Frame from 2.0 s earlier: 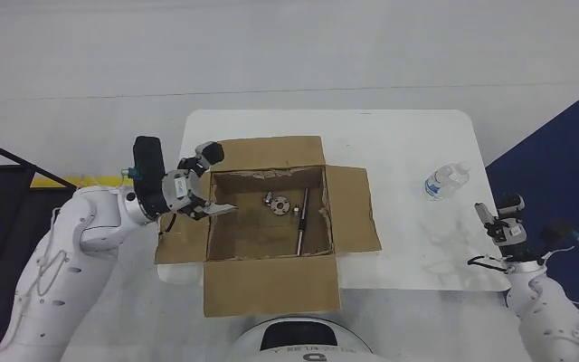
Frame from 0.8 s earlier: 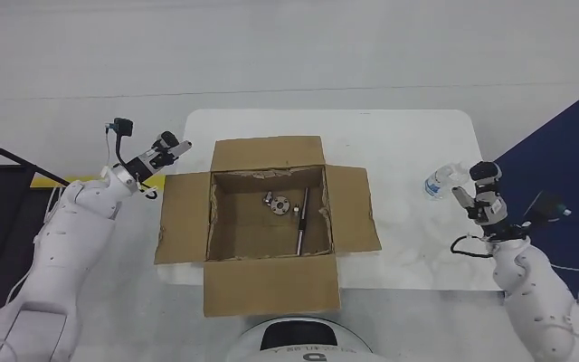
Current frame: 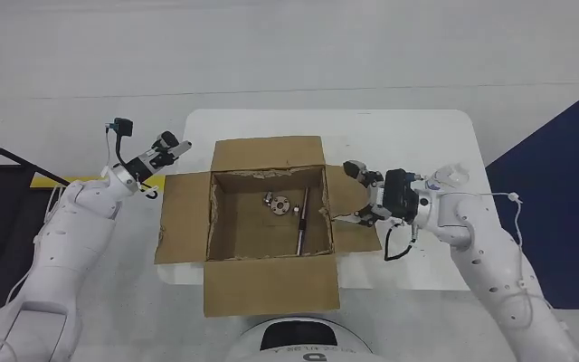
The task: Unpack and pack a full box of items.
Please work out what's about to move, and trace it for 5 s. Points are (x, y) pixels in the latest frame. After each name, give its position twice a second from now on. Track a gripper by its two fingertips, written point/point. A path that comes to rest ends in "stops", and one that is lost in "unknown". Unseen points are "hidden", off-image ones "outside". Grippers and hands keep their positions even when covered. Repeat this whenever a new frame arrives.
small brass fitting: (296, 212) (296, 212) hidden hidden hidden hidden hidden hidden (305, 190) (372, 202) (401, 206)
robot's right gripper: (333, 227)/(343, 165) (293, 237)/(297, 182) (288, 230)/(291, 196) (285, 237)/(290, 195) (287, 236)/(293, 204) (287, 234)/(295, 204) (289, 227)/(294, 208) (280, 222)/(284, 204) (291, 204)/(301, 184) (384, 214)/(399, 199) (390, 206)/(403, 197)

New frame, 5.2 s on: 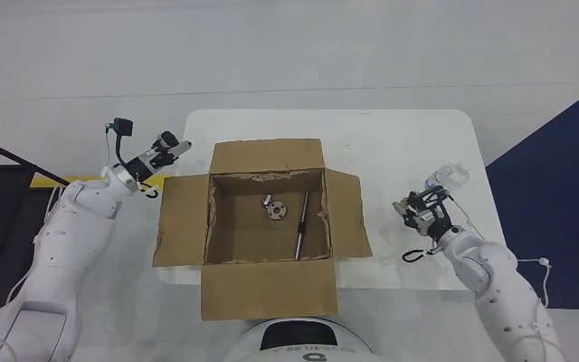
small brass fitting: (402, 205) (403, 205) (404, 205) (404, 205) (404, 205) hidden hidden hidden (413, 214) (415, 216) (418, 219)
robot's right gripper: (391, 204)/(405, 196) (392, 203)/(406, 196) (393, 200)/(407, 194) (391, 201)/(407, 195) (389, 203)/(408, 194) (384, 206)/(420, 190) (377, 212)/(421, 185) (326, 219)/(365, 172) (293, 241)/(318, 180) (260, 238)/(267, 185) (262, 230)/(266, 195)

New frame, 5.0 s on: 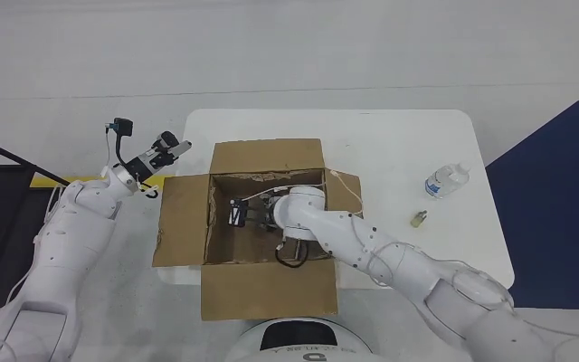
round metal flange: hidden hidden hidden hidden (267, 217) (267, 218) (268, 218) hidden hidden (273, 208) (283, 199)
robot's right gripper: (262, 230)/(266, 195) (265, 228)/(271, 198) (273, 229)/(279, 204) (269, 223)/(272, 205) (273, 213)/(273, 212) (278, 237)/(282, 204) (271, 235)/(272, 200) (270, 220)/(271, 206) (269, 216)/(270, 208) (269, 217)/(269, 211) (286, 211)/(288, 203)

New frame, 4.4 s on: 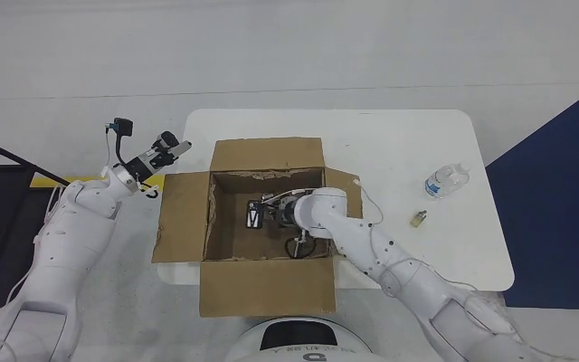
round metal flange: (271, 210) (281, 201) (320, 195) (443, 202) (444, 205) (448, 226) (437, 227) (435, 224) (431, 224) stops
robot's right gripper: (270, 215)/(271, 209) (286, 211)/(288, 204) (309, 193)/(313, 186) (432, 206)/(440, 201) (436, 204)/(444, 200) (442, 231)/(449, 229) (428, 226)/(434, 224) (427, 222)/(433, 220) (420, 227)/(435, 221) (421, 233)/(443, 224) (434, 252)/(487, 233)

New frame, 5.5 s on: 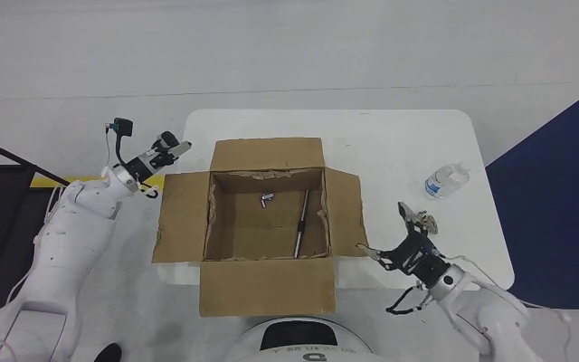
silver elbow fitting: (267, 199) (267, 199) (267, 199) (267, 199) hidden hidden hidden hidden hidden (290, 204) (371, 191)
robot's right gripper: (355, 251)/(398, 204) (343, 241)/(376, 190) (262, 265)/(275, 205) (256, 265)/(272, 205) (251, 225)/(257, 195) (261, 211)/(265, 189) (265, 209)/(267, 197) (258, 209)/(258, 208) (262, 214)/(262, 213) (287, 204)/(288, 203) (377, 194)/(378, 193)

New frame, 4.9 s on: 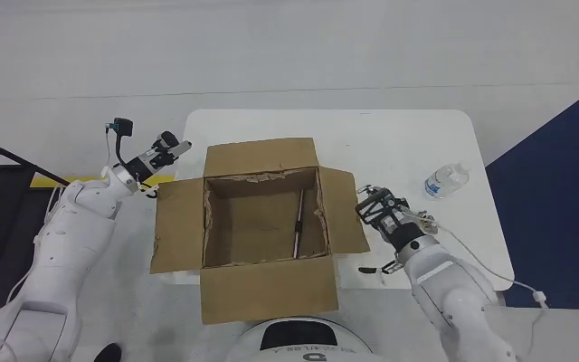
silver elbow fitting: (365, 190) (394, 197) (408, 200) (404, 204) stops
robot's right gripper: (367, 193)/(368, 192) (396, 197)/(396, 197) (410, 199)/(410, 199) (400, 202)/(413, 199) (370, 213)/(392, 199) (339, 230)/(369, 198) (269, 249)/(306, 198) (253, 241)/(292, 210) (274, 232)/(299, 222) (278, 230)/(298, 223) (281, 231)/(304, 225)

